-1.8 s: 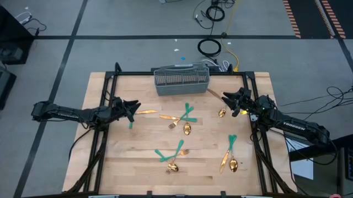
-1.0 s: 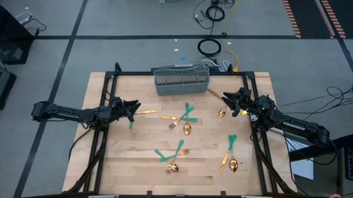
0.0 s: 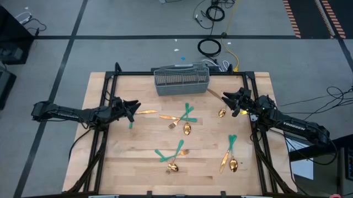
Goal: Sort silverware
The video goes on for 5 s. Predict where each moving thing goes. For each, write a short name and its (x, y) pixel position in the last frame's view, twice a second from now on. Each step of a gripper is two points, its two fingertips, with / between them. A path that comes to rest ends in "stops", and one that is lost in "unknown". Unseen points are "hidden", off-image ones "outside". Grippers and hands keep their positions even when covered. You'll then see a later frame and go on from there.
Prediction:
robot's left gripper: (139, 101)/(141, 104) (139, 101)/(141, 104) (139, 101)/(141, 104) (139, 101)/(141, 104) (139, 101)/(141, 104) (137, 97)/(139, 100) (140, 97)/(140, 100) (130, 107)/(134, 111) (126, 106)/(131, 107) (130, 106)/(135, 107) (133, 109)/(138, 110)
robot's right gripper: (222, 97)/(223, 93) (222, 97)/(223, 93) (222, 97)/(223, 93) (222, 97)/(223, 93) (222, 97)/(223, 93) (229, 91)/(229, 88) (230, 89)/(231, 85) (225, 99)/(229, 92) (220, 102)/(223, 94) stops

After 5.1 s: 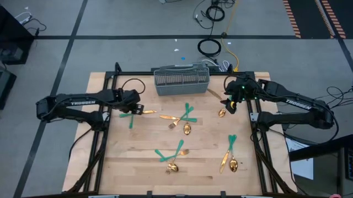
gold fork with green handle: (132, 115) (132, 115) (132, 115) (132, 115) (133, 115) (137, 108) (146, 98) (155, 87) (161, 80) hidden hidden
robot's left gripper: (131, 109)/(136, 110) (130, 109)/(136, 111) (131, 110)/(136, 111) (131, 110)/(136, 112) (132, 111)/(135, 112) (138, 104)/(138, 104) (151, 61)/(151, 61) (163, 66)/(163, 66) (162, 74)/(163, 75) (164, 78)/(165, 80) (171, 104)/(171, 106)
robot's right gripper: (220, 102)/(224, 94) (220, 102)/(223, 94) (220, 102)/(223, 94) (219, 100)/(222, 93) (219, 100)/(222, 93) (219, 100)/(222, 93) (218, 99)/(221, 92) (218, 100)/(222, 92) (218, 100)/(221, 93) (212, 105)/(215, 97) (205, 116)/(208, 108)

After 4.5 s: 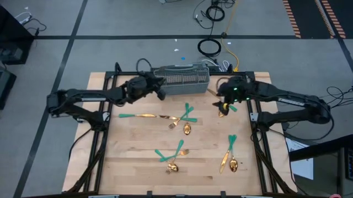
robot's left gripper: (164, 78)/(165, 80) (171, 104)/(171, 106) (178, 113)/(179, 115) (182, 115)/(182, 116) (180, 117)/(180, 118) (176, 115)/(176, 115) (168, 113)/(169, 114) (166, 115)/(167, 119) (155, 114)/(159, 117) (158, 118)/(163, 118) (157, 119)/(161, 119)
robot's right gripper: (212, 105)/(215, 97) (205, 116)/(208, 108) stops

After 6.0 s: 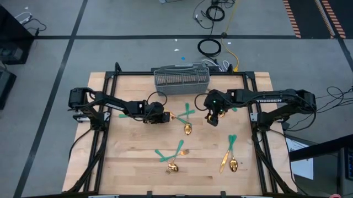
gold fork with green handle: (180, 115) (181, 116) (178, 114) (171, 107) (161, 86) (155, 72) (157, 74) (159, 76) hidden hidden hidden
gold spoon with green handle: (188, 119) (188, 119) (191, 122) (199, 128) stops
robot's left gripper: (163, 120)/(167, 120) (165, 118)/(166, 118) (167, 120)/(167, 120) (157, 111)/(157, 111) (144, 91)/(144, 91) (135, 70)/(135, 70) (138, 72)/(138, 72) (140, 69)/(140, 69) (147, 71)/(147, 71) (153, 73)/(153, 74) (154, 68)/(155, 72)

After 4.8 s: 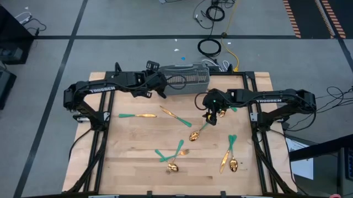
gold knife with green handle: (175, 117) (175, 117) (175, 117) (175, 118) (175, 117) (169, 109) (160, 85) (164, 67) (173, 70) (170, 77) (168, 82)
robot's left gripper: (154, 73)/(153, 76) (152, 66)/(154, 70) (133, 69)/(136, 74) (128, 72)/(131, 76) (122, 70)/(124, 74) (112, 66)/(116, 70) (111, 65)/(114, 69) (108, 63)/(111, 67) (104, 61)/(108, 64) (106, 65)/(110, 68) (128, 104)/(129, 107)
robot's right gripper: (202, 116)/(205, 108) (194, 117)/(196, 109) (178, 121)/(179, 112) (180, 126)/(181, 120) (178, 123)/(178, 123) (176, 117)/(176, 117) (161, 82)/(161, 82) (165, 69)/(165, 69) (172, 74)/(172, 73) (170, 74)/(175, 69) (192, 66)/(197, 59)

